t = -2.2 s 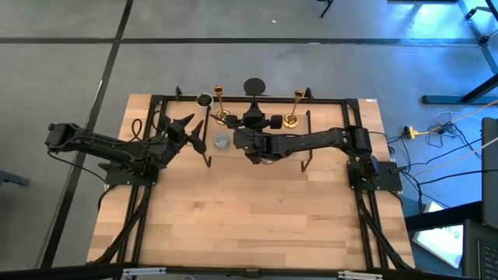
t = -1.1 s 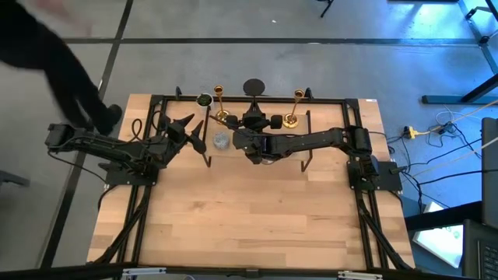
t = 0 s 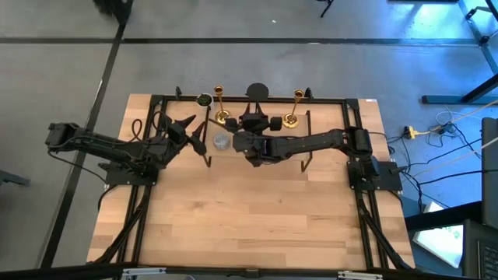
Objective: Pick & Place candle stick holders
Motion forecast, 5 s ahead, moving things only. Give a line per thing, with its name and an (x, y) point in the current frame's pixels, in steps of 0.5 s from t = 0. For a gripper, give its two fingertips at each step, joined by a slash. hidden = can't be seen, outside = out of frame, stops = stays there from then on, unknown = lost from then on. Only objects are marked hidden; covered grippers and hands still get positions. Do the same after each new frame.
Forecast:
robot's left gripper: (197, 116)/(205, 122) (197, 116)/(205, 123) (197, 116)/(205, 122) (197, 116)/(205, 122) (197, 116)/(205, 123) (197, 116)/(205, 123) (195, 117)/(203, 124) (194, 119)/(201, 127) (195, 122)/(202, 131) (191, 129)/(197, 139) (189, 144)/(192, 155)
robot's right gripper: (251, 103)/(259, 103) (249, 104)/(259, 103) (249, 103)/(258, 102) (249, 103)/(258, 102) (247, 102)/(260, 102) (243, 105)/(260, 105) (242, 110)/(258, 109) (239, 117)/(256, 115) (238, 131)/(256, 126) (242, 168)/(258, 158) (251, 194)/(262, 185)

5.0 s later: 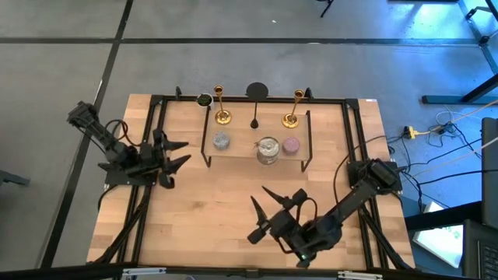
robot's left gripper: (189, 144)/(192, 155) (192, 154)/(193, 166) (194, 151)/(196, 163) (201, 152)/(202, 163) (206, 150)/(208, 161) (211, 151)/(213, 162) (214, 151)/(216, 162) (214, 150)/(217, 160) (215, 151)/(217, 161) (215, 150)/(218, 160) (226, 150)/(228, 160)
robot's right gripper: (251, 194)/(262, 185) (256, 196)/(258, 194) (268, 197)/(268, 197) (287, 179)/(287, 179) (280, 180)/(280, 180) (278, 163)/(278, 163) (277, 157)/(277, 157) (277, 155)/(277, 155) (275, 151)/(275, 151) (272, 153)/(272, 153) (266, 154)/(266, 154)

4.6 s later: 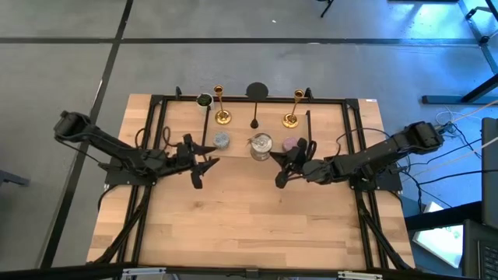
robot's left gripper: (217, 149)/(219, 159) (229, 150)/(231, 160) (229, 148)/(233, 158) (222, 146)/(227, 155) (226, 148)/(231, 158) (234, 146)/(238, 157) (248, 154)/(249, 157) (250, 154)/(250, 154) (249, 147)/(249, 147) (249, 144)/(249, 144) (249, 143)/(249, 143)

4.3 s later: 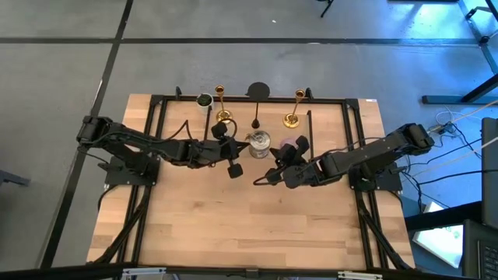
robot's left gripper: (249, 144)/(249, 144) (249, 143)/(249, 143) (249, 142)/(249, 142) (247, 149)/(247, 149) (249, 148)/(249, 148) (249, 145)/(249, 145) (250, 143)/(250, 143) (248, 142)/(248, 142) (241, 150)/(241, 150) (235, 180)/(235, 180) (230, 206)/(230, 206)
robot's right gripper: (271, 149)/(271, 149) (268, 151)/(268, 151) (267, 152)/(267, 152) (271, 149)/(271, 149) (273, 142)/(273, 142) (272, 143)/(272, 143) (271, 143)/(271, 143) (270, 143)/(270, 143) (267, 150)/(267, 150) (266, 173)/(266, 173) (267, 194)/(267, 194)

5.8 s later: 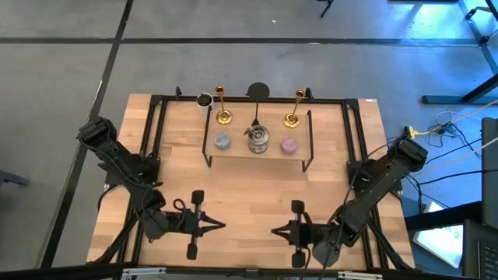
robot's right gripper: (272, 229)/(272, 229) (266, 222)/(266, 222) (269, 206)/(269, 206) (299, 185)/(299, 185) (304, 162)/(304, 162) (303, 155)/(303, 155) (308, 154)/(308, 154) (310, 155)/(310, 155) (309, 154)/(309, 154) (310, 165)/(310, 165) (311, 174)/(311, 174)

